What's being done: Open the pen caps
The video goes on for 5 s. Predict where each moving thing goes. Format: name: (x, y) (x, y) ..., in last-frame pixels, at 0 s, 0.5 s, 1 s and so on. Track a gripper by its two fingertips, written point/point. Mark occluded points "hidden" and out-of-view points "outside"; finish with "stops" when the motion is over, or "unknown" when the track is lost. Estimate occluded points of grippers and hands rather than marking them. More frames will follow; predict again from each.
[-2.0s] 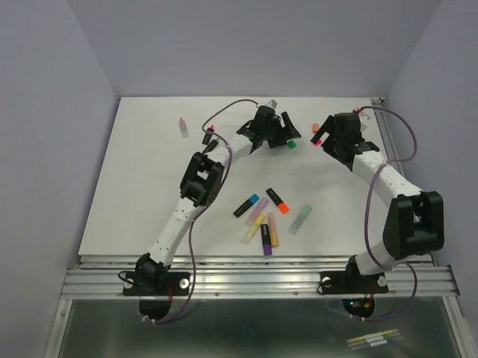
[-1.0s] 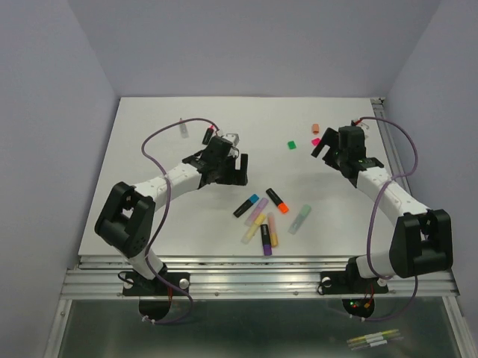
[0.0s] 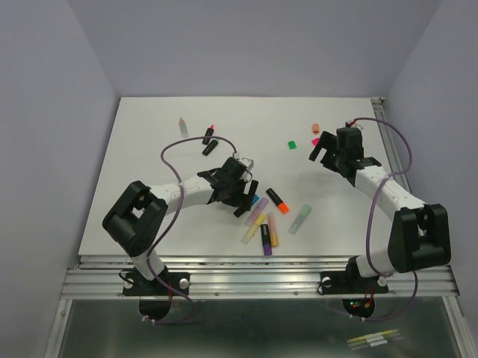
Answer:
black highlighter with blue tip: (244, 207) (241, 205) (238, 203) (241, 196) (246, 181) (247, 178) (248, 175) (247, 171) (266, 139) (278, 125) (269, 139)
blue pen cap: (254, 198) hidden hidden hidden hidden hidden hidden hidden hidden hidden (273, 124)
robot's left gripper: (229, 199)/(250, 206) (230, 198)/(249, 204) (236, 200)/(244, 203) (241, 199)/(248, 202) (243, 176)/(251, 178) (244, 173)/(252, 175) (245, 170)/(253, 172) (246, 168)/(253, 169) (252, 204)/(252, 204) (249, 167)/(249, 167) (260, 144)/(273, 149)
robot's right gripper: (312, 154)/(334, 164) (312, 154)/(333, 164) (311, 157)/(332, 167) (302, 158)/(323, 166) (261, 155)/(277, 160) (247, 148)/(262, 153) (245, 156)/(255, 160) (248, 153)/(250, 154) (271, 107)/(274, 109) (277, 110)/(280, 112) (264, 122)/(266, 123)

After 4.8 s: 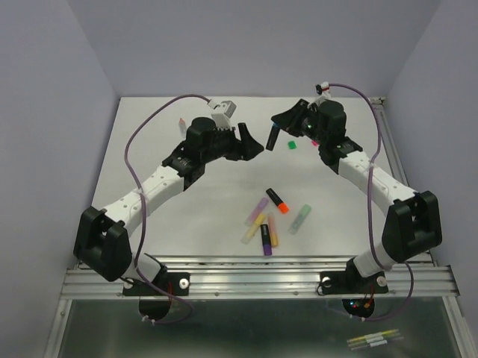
black highlighter with blue tip: (273, 139) (265, 139) (265, 149) (250, 148) (233, 147) hidden hidden (225, 150) stops
blue pen cap: (277, 123) (267, 125) (267, 116) hidden hidden hidden (308, 149) hidden hidden hidden hidden
robot's left gripper: (248, 146)/(264, 148) (267, 142)/(277, 146) (271, 148)/(272, 149) (265, 150)/(267, 150) (233, 145)/(236, 144) (218, 149)/(225, 149) (212, 159)/(234, 160) (235, 203)/(258, 209) (233, 210)/(255, 217) stops
robot's right gripper: (271, 118)/(273, 119) (261, 120)/(263, 121) (264, 110)/(266, 111) (275, 99)/(278, 101) (303, 136)/(306, 138) (300, 143)/(310, 147) (298, 132)/(320, 141) (300, 156)/(321, 163) stops

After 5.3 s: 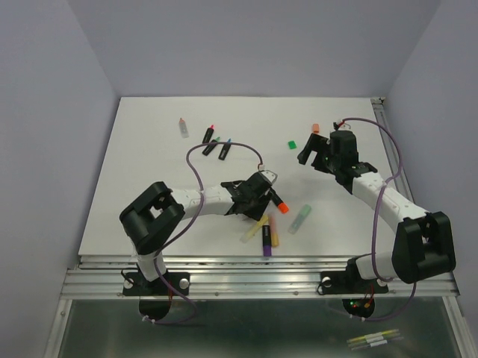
pastel lilac highlighter: hidden hidden hidden hidden hidden hidden (260, 195) (233, 173) (210, 155) (206, 152) (206, 155)
robot's left gripper: (248, 208)/(260, 215) (252, 208)/(258, 211) (244, 189)/(250, 192) (256, 171)/(262, 173) (262, 169)/(269, 172) (263, 173)/(269, 175) (259, 202)/(265, 204) (240, 186)/(246, 187) (206, 156)/(212, 155) (203, 156)/(209, 156) (199, 156)/(220, 156)
robot's right gripper: (299, 155)/(321, 162) (299, 155)/(321, 162) (283, 153)/(301, 157) (261, 161)/(275, 163) (260, 161)/(265, 162) (260, 160)/(264, 161) (274, 133)/(279, 135) (293, 122)/(297, 124) (300, 150)/(304, 152) (296, 151)/(314, 158) (300, 140)/(322, 149)

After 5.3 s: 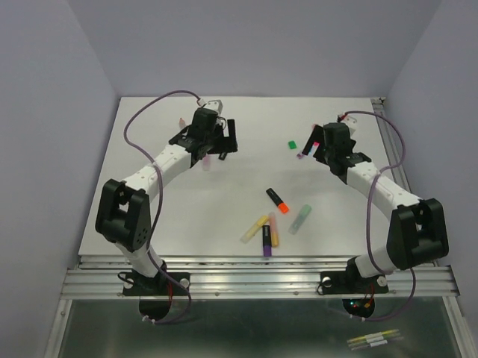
black highlighter with orange tip: (276, 198) (276, 198) (276, 198) (276, 198) (276, 198) (278, 198) (281, 197) (282, 197) (267, 169) (262, 143) hidden
bright orange pen cap: (283, 208) (283, 208) (283, 208) (283, 208) (283, 208) (281, 208) (279, 209) (279, 209) (266, 182) (264, 156) hidden
robot's left gripper: (214, 147)/(237, 146) (255, 190)/(278, 192) (264, 194)/(285, 195) (265, 196)/(285, 197) (265, 195)/(281, 197) (267, 195)/(281, 197) (273, 196)/(286, 197) (278, 196)/(285, 197) (263, 177)/(270, 178) (259, 133)/(267, 131) (261, 132)/(269, 130)
robot's right gripper: (308, 147)/(331, 156) (317, 157)/(339, 168) (323, 155)/(346, 167) (324, 155)/(347, 168) (326, 157)/(349, 169) (326, 157)/(349, 169) (328, 156)/(350, 168) (328, 156)/(351, 168) (323, 151)/(345, 164) (290, 155)/(308, 159) (269, 158)/(281, 157)

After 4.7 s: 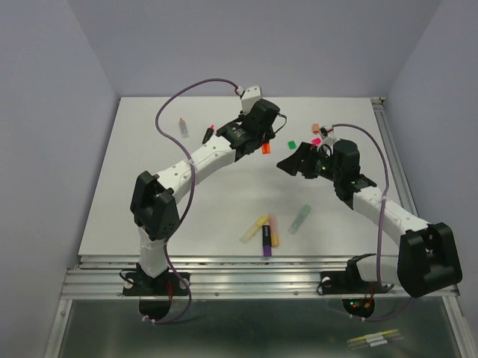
black highlighter with orange tip: (264, 136) hidden hidden hidden (259, 157) (253, 163) (254, 157) (256, 147) (253, 140) (250, 132) (233, 106)
bright orange pen cap: (266, 148) hidden hidden (268, 150) (267, 162) (261, 177) (262, 172) (262, 160) (258, 155) (256, 154) (258, 175)
robot's left gripper: (260, 131)/(268, 129) (262, 132)/(270, 130) (262, 132)/(270, 130) (263, 132)/(270, 130) (262, 129)/(269, 126) (217, 99)/(217, 99) (227, 117)/(248, 110) (253, 132)/(266, 130) (259, 130)/(264, 130) (260, 126)/(262, 126) (229, 68)/(230, 68)
robot's right gripper: (276, 164)/(291, 166) (264, 156)/(276, 155) (257, 149)/(265, 148) (260, 147)/(262, 147) (261, 148)/(263, 149) (248, 180)/(249, 180) (252, 173)/(253, 173) (251, 157)/(252, 157) (249, 149)/(249, 150) (247, 146)/(247, 147) (246, 183)/(247, 182)

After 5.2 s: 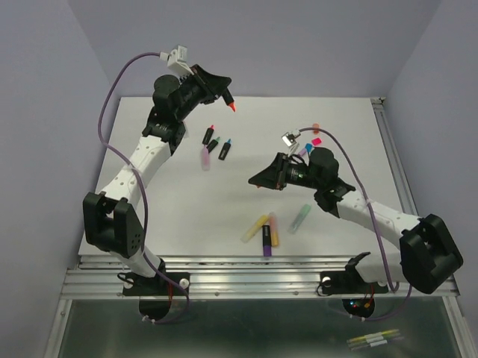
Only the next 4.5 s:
black highlighter with orange tip: (227, 97) (205, 142) (189, 150) (189, 151) (196, 153) (196, 153) hidden hidden hidden hidden
bright orange pen cap: (258, 182) (295, 168) hidden hidden (307, 159) stops
robot's left gripper: (227, 79)/(229, 78) (200, 135)/(202, 134) (183, 140)/(186, 139) (186, 143)/(190, 143) (179, 144)/(200, 140) (202, 132)/(226, 129) (216, 163)/(239, 160) (215, 162)/(238, 159) (215, 162)/(237, 159) (223, 166)/(245, 165)
robot's right gripper: (249, 178)/(250, 178) (292, 160)/(295, 162) (305, 156)/(309, 158) (306, 156)/(310, 157) (299, 155)/(317, 160) (303, 151)/(325, 159) (299, 196)/(320, 204) (302, 205)/(313, 210) (302, 207)/(309, 210) (300, 199)/(306, 202)

